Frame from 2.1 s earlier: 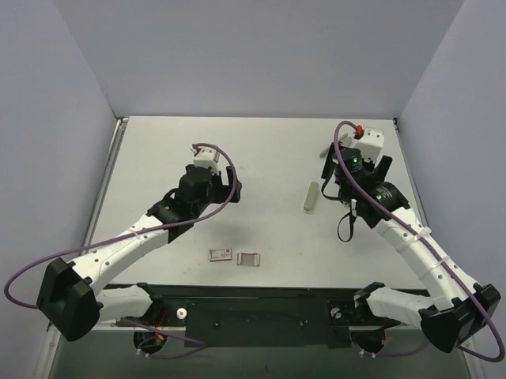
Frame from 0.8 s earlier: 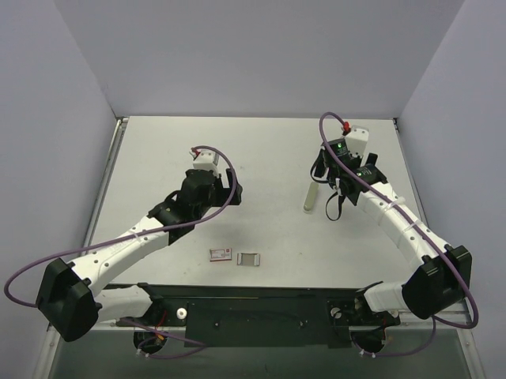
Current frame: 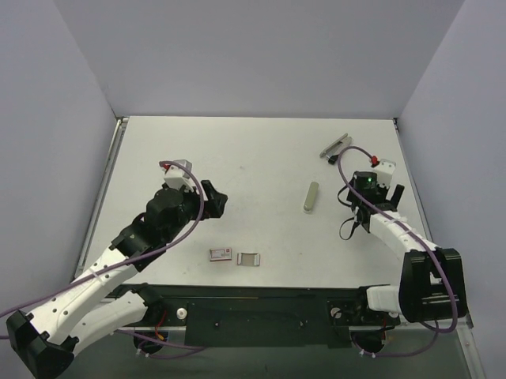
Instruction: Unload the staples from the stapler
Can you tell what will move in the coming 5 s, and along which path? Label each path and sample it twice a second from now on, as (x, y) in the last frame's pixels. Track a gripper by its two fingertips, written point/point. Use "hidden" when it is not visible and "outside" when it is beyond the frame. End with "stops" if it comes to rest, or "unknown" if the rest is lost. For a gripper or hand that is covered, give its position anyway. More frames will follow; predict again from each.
robot's left gripper: (200, 196)/(225, 196) (201, 202)/(225, 202) (203, 204)/(228, 205) (201, 201)/(226, 202) (198, 193)/(224, 194) (199, 193)/(226, 194) (197, 191)/(224, 193) (199, 197)/(225, 199) (197, 205)/(222, 204) stops
robot's right gripper: (361, 194)/(390, 204) (343, 201)/(370, 206) (340, 197)/(368, 200) (340, 197)/(367, 200) (340, 196)/(367, 200) (340, 196)/(368, 200) (340, 196)/(368, 200) (340, 196)/(368, 200) (340, 196)/(368, 200) (342, 187)/(370, 192) (332, 163)/(362, 171)

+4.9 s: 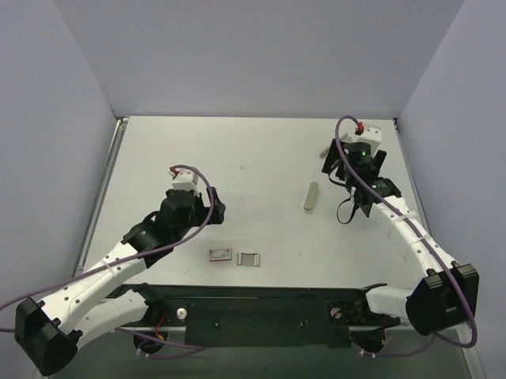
beige stapler: (311, 197) (311, 197) (311, 197) (311, 197) (311, 197) (309, 195) (278, 194) (249, 200) (240, 205) stops
robot's left gripper: (197, 206)/(223, 206) (196, 202)/(222, 201) (194, 202)/(221, 201) (194, 202)/(221, 201) (194, 202)/(220, 201) (191, 204)/(218, 203) (181, 206)/(207, 204) (170, 210)/(197, 207) (165, 213)/(192, 211) (168, 213)/(196, 211) (193, 201)/(220, 205)
robot's right gripper: (331, 161)/(362, 169) (312, 177)/(340, 185) (303, 191)/(329, 200) (304, 190)/(327, 198) (304, 189)/(321, 196) (309, 192)/(314, 195) (280, 192)/(286, 195) (245, 196)/(251, 199) (238, 199)/(248, 204) (237, 187)/(255, 196) (285, 183)/(310, 190)

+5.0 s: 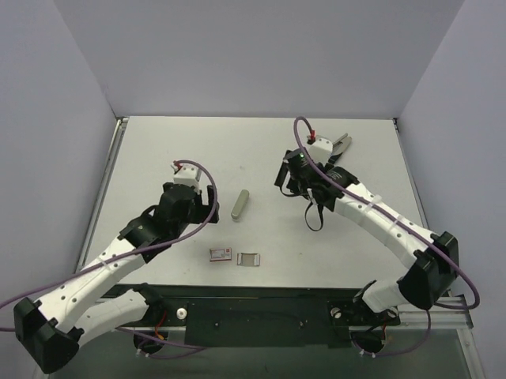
beige stapler: (240, 205) (240, 205) (240, 205) (240, 205) (240, 205) (240, 205) (242, 205) (247, 214) (253, 235) (251, 251) (248, 257)
robot's left gripper: (190, 202)/(217, 204) (223, 194)/(246, 202) (235, 190)/(256, 198) (237, 188)/(255, 196) (237, 189)/(253, 196) (238, 191)/(251, 197) (239, 193)/(246, 196) (253, 194)/(260, 198) (260, 215)/(264, 221) (261, 235)/(261, 242) (257, 241)/(257, 249)
robot's right gripper: (282, 179)/(307, 187) (296, 217)/(321, 218) (295, 231)/(318, 229) (295, 234)/(318, 232) (294, 235)/(317, 233) (293, 236)/(315, 234) (293, 238)/(315, 236) (297, 232)/(318, 228) (298, 231)/(315, 220) (275, 248)/(284, 232) (266, 249)/(271, 234)

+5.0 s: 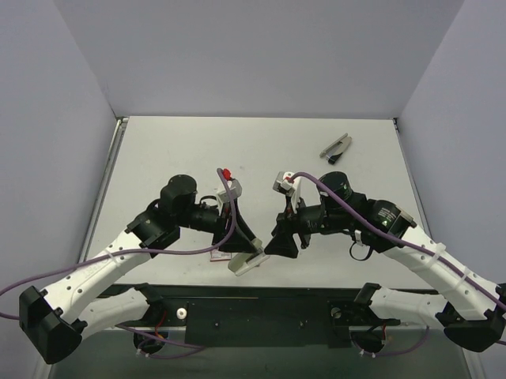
beige stapler: (247, 257) (246, 259) (247, 258) (249, 255) (252, 245) (256, 230) (260, 211) (263, 198) (264, 194) (264, 192) (258, 191)
robot's left gripper: (257, 241)/(257, 249) (255, 242)/(255, 250) (256, 242)/(255, 250) (255, 236)/(255, 244) (258, 225)/(259, 233) (261, 208)/(265, 215) (259, 187)/(264, 190) (261, 179)/(266, 180) (261, 173)/(266, 174) (261, 169)/(266, 170) (259, 166)/(265, 166)
robot's right gripper: (265, 250)/(271, 235) (259, 254)/(263, 242) (257, 253)/(258, 249) (266, 264)/(267, 260) (270, 260)/(272, 254) (280, 226)/(287, 217) (283, 196)/(284, 196) (275, 184)/(277, 183) (269, 185)/(270, 185) (269, 195)/(271, 195) (261, 197)/(262, 197)

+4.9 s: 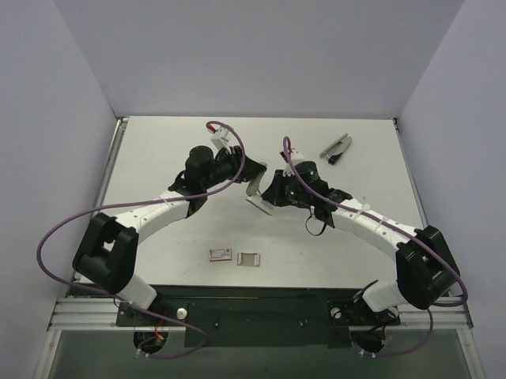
beige stapler: (259, 190) (255, 192) (251, 192) (247, 191) (248, 189) (249, 185) (242, 184) (237, 186) (233, 188) (234, 187) (239, 194)
robot's left gripper: (259, 166)/(264, 166) (261, 167)/(268, 168) (258, 166)/(265, 167) (254, 162)/(262, 163) (254, 162)/(262, 163) (257, 156)/(264, 157) (249, 150)/(256, 152) (239, 153)/(247, 154) (233, 157)/(241, 158) (230, 162)/(237, 163) (242, 173)/(247, 177)
robot's right gripper: (262, 196)/(263, 196) (256, 198)/(257, 198) (249, 194)/(250, 194) (246, 192)/(247, 192) (248, 191)/(249, 191) (256, 188)/(257, 188) (271, 204)/(272, 204) (245, 233)/(246, 233) (235, 219)/(236, 218) (242, 214)/(243, 213) (262, 214)/(263, 213)

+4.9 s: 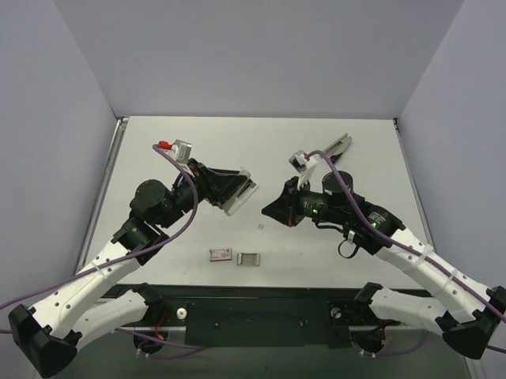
beige stapler: (239, 193) (242, 205) (237, 209) (233, 207) (235, 208) (243, 204) (234, 178) (220, 162) (214, 163) (216, 168) (218, 172)
robot's left gripper: (240, 172)/(245, 175) (249, 184)/(251, 190) (246, 190)/(247, 197) (239, 185)/(239, 194) (243, 190)/(245, 199) (250, 190)/(253, 197) (233, 156)/(242, 159) (214, 149)/(223, 150) (210, 154)/(218, 154) (212, 165)/(220, 164) (212, 165)/(221, 164)
robot's right gripper: (262, 210)/(263, 209) (261, 225)/(261, 224) (246, 218)/(246, 217) (233, 212)/(233, 211) (242, 215)/(242, 214) (265, 199)/(266, 198) (288, 194)/(289, 193) (292, 206)/(294, 205) (290, 207)/(292, 207) (289, 211)/(291, 210) (285, 211)/(295, 210)

